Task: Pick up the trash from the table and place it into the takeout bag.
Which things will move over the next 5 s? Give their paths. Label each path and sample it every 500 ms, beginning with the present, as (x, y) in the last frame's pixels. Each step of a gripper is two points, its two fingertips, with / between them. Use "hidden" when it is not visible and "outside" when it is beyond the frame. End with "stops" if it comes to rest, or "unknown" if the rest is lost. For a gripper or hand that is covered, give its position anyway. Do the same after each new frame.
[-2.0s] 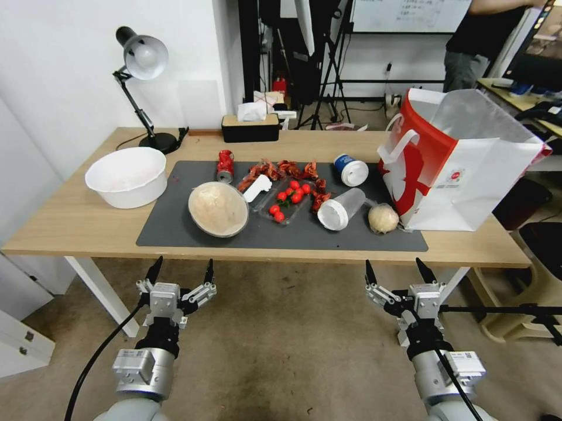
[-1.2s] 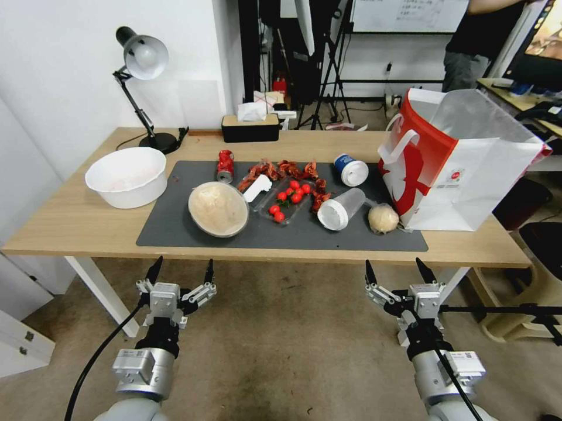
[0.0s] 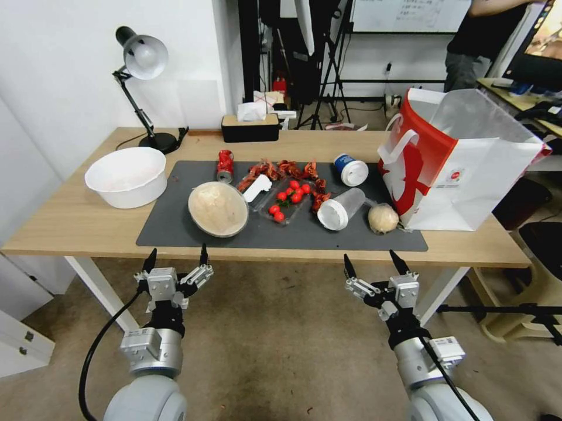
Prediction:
bun in clear plastic wrap: (383, 218) (383, 218) (383, 218) (383, 218) (383, 218) (383, 218) (381, 218) (382, 204) (388, 172) (433, 104) (474, 98)
robot's left gripper: (157, 250)/(204, 245) (154, 249)/(202, 246) (166, 250)/(212, 249) (167, 251)/(212, 250) (167, 253)/(213, 252) (167, 254)/(212, 253) (167, 255)/(212, 254) (167, 256)/(212, 255) (162, 255)/(208, 253) stops
robot's right gripper: (392, 249)/(348, 253) (410, 221)/(364, 226) (413, 206)/(372, 209) (397, 215)/(362, 215) (403, 213)/(367, 211) (401, 214)/(366, 211) (392, 212)/(374, 210) (384, 216)/(382, 216) (387, 187)/(386, 187) (462, 81)/(460, 81) (499, 87)/(494, 86)

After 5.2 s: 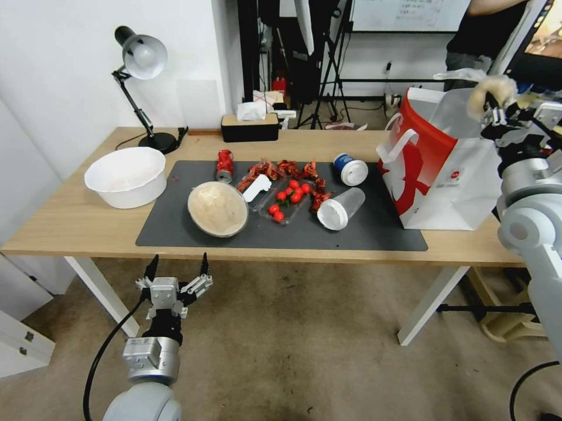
robot's right gripper: (510, 92)/(496, 90) (531, 102)/(487, 96) (507, 102)/(456, 98) (469, 157)/(420, 160) (443, 236)/(398, 236) (423, 257)/(381, 257) (406, 245)/(365, 248) (373, 208)/(333, 210) (366, 205)/(327, 200) (364, 206)/(326, 199) (357, 204)/(320, 198)

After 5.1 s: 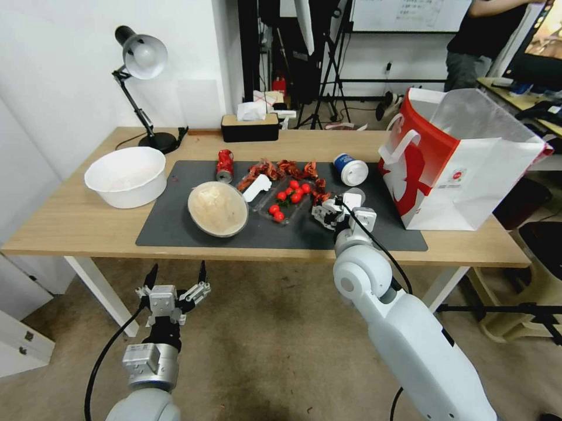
clear plastic cup with white lid: (342, 208) (342, 207) (343, 206) (347, 205) (362, 158) (419, 100) (467, 89) hidden hidden hidden hidden
robot's right gripper: (356, 205)/(320, 199) (356, 211)/(320, 205) (355, 216)/(321, 209) (350, 216)/(327, 211) (363, 169)/(338, 167) (435, 94)/(406, 91) (495, 98)/(456, 91) (503, 108)/(454, 98) (486, 106)/(438, 99) (452, 152)/(403, 153) (438, 196)/(393, 196)

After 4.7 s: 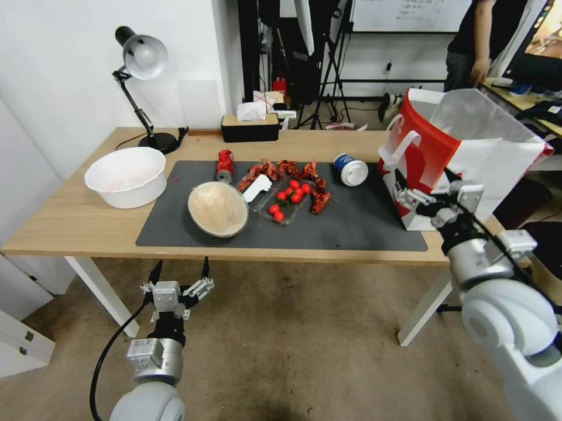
robot's right gripper: (446, 169)/(398, 170) (437, 212)/(393, 211) (430, 261)/(386, 258) (416, 269)/(373, 268) (405, 253)/(364, 254) (385, 217)/(344, 219) (367, 193)/(328, 197) (362, 179)/(324, 183) (368, 161)/(331, 165) (369, 156)/(334, 159) (369, 158)/(334, 162)

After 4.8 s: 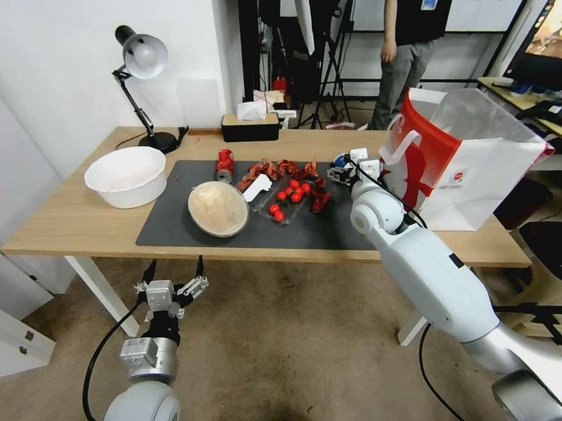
blue paper cup with white lid: (350, 169) (350, 169) (350, 169) (350, 169) (350, 169) (349, 168) (349, 166) (348, 164) (356, 167) (366, 171) (414, 111)
robot's right gripper: (369, 157)/(333, 161) (368, 158)/(335, 162) (363, 154)/(331, 158) (366, 160)/(335, 164) (365, 164)/(334, 168) (363, 169)/(335, 172) (359, 168)/(339, 170) (362, 164)/(342, 167) (364, 168)/(342, 172) (386, 176)/(361, 183) (413, 118)/(383, 127)

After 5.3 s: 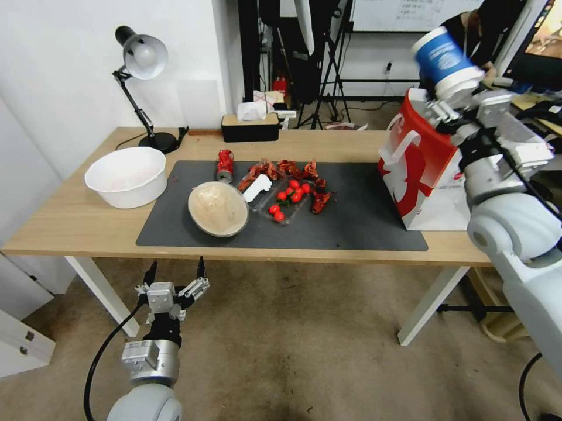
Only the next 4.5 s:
blue paper cup with white lid: (448, 65) (487, 71) hidden hidden hidden hidden hidden hidden hidden hidden
robot's right gripper: (451, 81)/(416, 89) (508, 64)/(468, 67) (528, 92)/(469, 91) (520, 94)/(462, 93) (492, 96)/(438, 96) (439, 144)/(394, 147) (436, 166)/(393, 169) (429, 211)/(388, 213) (430, 243)/(390, 242) (427, 268)/(386, 264)

